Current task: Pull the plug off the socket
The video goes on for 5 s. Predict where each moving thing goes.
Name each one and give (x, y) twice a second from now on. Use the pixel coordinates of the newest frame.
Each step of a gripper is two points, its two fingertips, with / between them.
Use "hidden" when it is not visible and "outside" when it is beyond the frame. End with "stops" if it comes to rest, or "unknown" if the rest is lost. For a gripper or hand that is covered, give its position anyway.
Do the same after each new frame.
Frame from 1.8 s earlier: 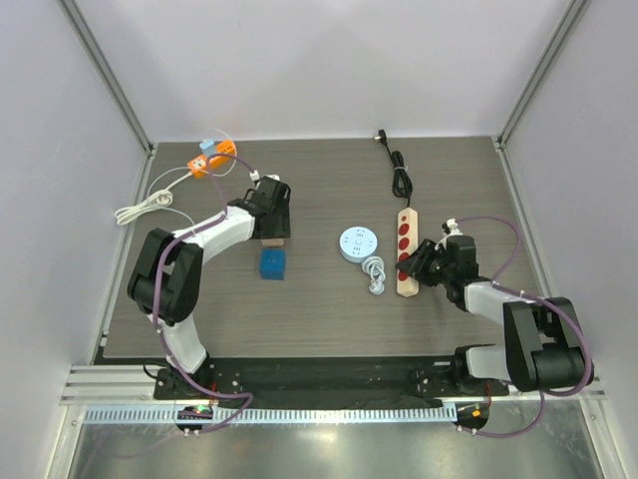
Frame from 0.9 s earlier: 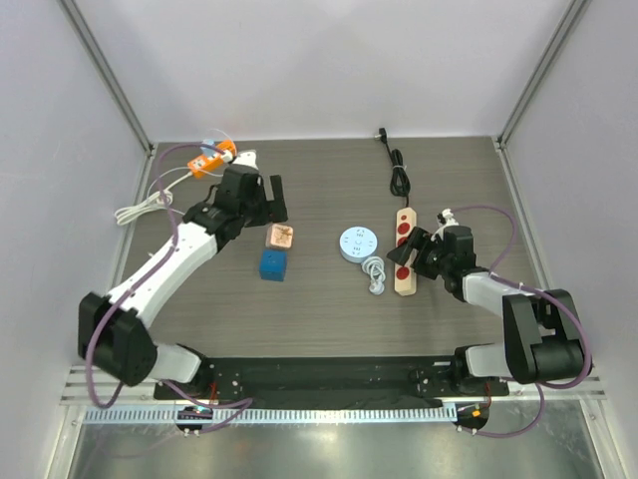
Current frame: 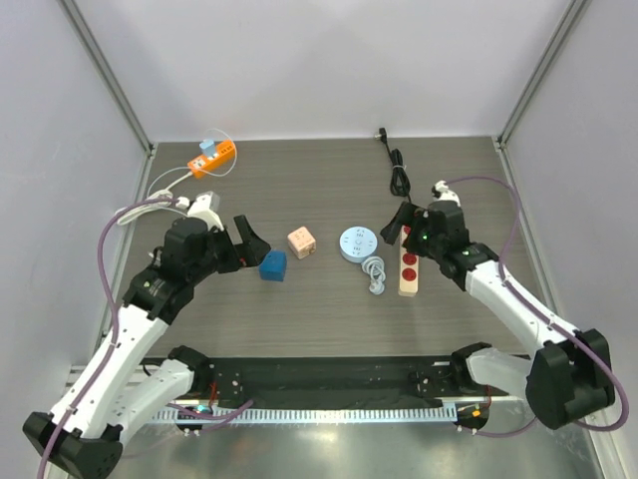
orange power strip: (211, 159) (211, 159) (211, 159) (211, 159) (211, 159) (213, 159) (226, 174) (233, 198) stops
light blue charger plug with white cable: (207, 148) (207, 148) (207, 148) (207, 148) (207, 148) (209, 148) (224, 164) (230, 187) stops
robot's left gripper: (236, 251)/(268, 245) (233, 247)/(264, 237) (192, 213)/(211, 188) (164, 147)/(180, 127) (185, 154)/(190, 148) (194, 157)/(197, 150) (223, 157)/(225, 153) (251, 175)/(254, 171) (210, 147)/(233, 134) (238, 172)/(268, 173) (225, 177)/(254, 177)
robot's right gripper: (382, 232)/(411, 242) (308, 202)/(337, 210) (288, 181)/(316, 186) (308, 170)/(335, 175) (318, 166)/(343, 173) (315, 172)/(339, 179) (313, 170)/(336, 177) (312, 172)/(335, 179) (309, 172)/(331, 179) (305, 173)/(327, 180) (304, 177)/(325, 183)

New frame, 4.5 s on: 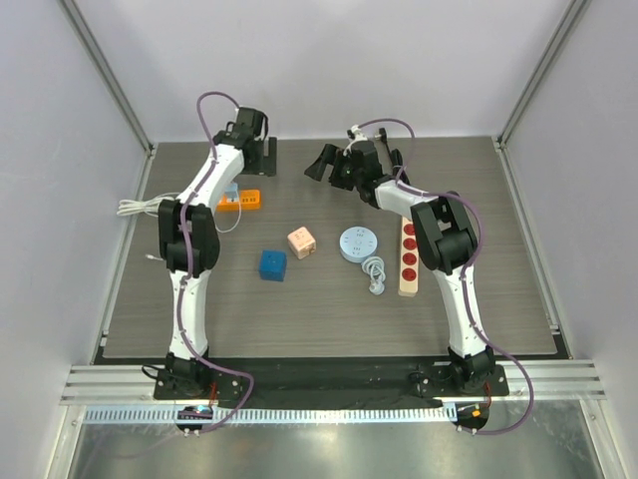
light blue charger plug with white cable: (230, 189) (230, 189) (230, 189) (231, 189) (233, 191) (235, 194) (238, 176) hidden (246, 163) (293, 246) (313, 296)
robot's left gripper: (237, 173)/(267, 174) (224, 178)/(254, 178) (221, 190)/(246, 188) (225, 191)/(245, 189) (228, 192)/(241, 191) (231, 194)/(245, 192) (235, 177)/(249, 174) (221, 144)/(236, 139) (240, 165)/(252, 159) (312, 268)/(325, 264) (308, 299)/(322, 295)
robot's right gripper: (305, 173)/(327, 180) (303, 177)/(325, 184) (300, 177)/(322, 183) (298, 176)/(320, 182) (296, 177)/(318, 183) (272, 190)/(289, 194) (265, 191)/(279, 196) (282, 190)/(296, 196) (296, 186)/(313, 190) (325, 183)/(342, 191) (324, 180)/(340, 188)

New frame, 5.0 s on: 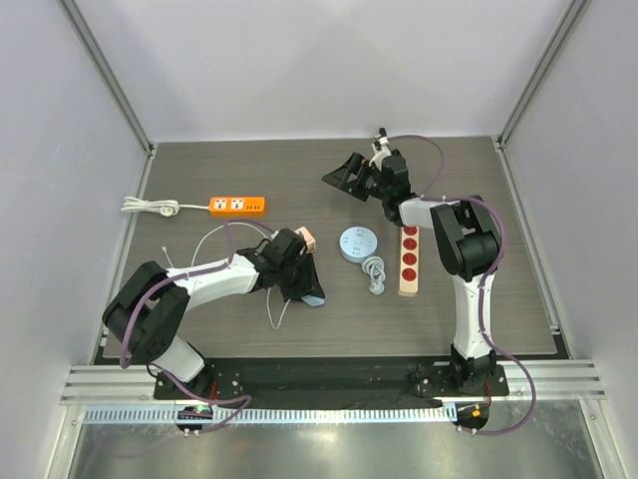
orange power strip: (237, 207) (237, 207) (237, 207) (237, 207) (237, 207) (237, 206) (237, 200) (257, 193) (341, 165) (356, 196) (355, 199)
light blue charger plug with white cable: (313, 297) (314, 311) stops
robot's left gripper: (309, 299)/(322, 295) (302, 289)/(327, 282) (276, 249)/(303, 241) (234, 201)/(256, 180) (241, 218)/(257, 196) (239, 220)/(247, 196) (243, 219)/(247, 203) (255, 206)/(260, 198) (351, 171)/(357, 165) (358, 207)/(364, 202) (341, 210)/(358, 199)
robot's right gripper: (324, 179)/(340, 187) (324, 178)/(339, 187) (323, 181)/(338, 190) (323, 178)/(339, 188) (332, 176)/(347, 187) (334, 175)/(349, 188) (334, 174)/(348, 186) (335, 173)/(349, 185) (377, 175)/(389, 192) (401, 163)/(414, 179) (394, 166)/(408, 181)

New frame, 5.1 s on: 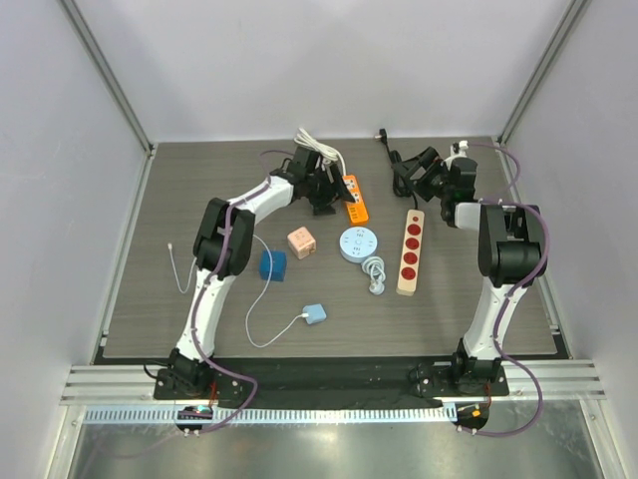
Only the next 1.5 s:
robot's left gripper: (336, 211)/(353, 200) (309, 203)/(329, 195) (278, 253)/(298, 247) (275, 291)/(287, 286)
robot's right gripper: (394, 166)/(408, 182) (381, 169)/(397, 182) (333, 190)/(359, 194) (361, 269)/(388, 271)

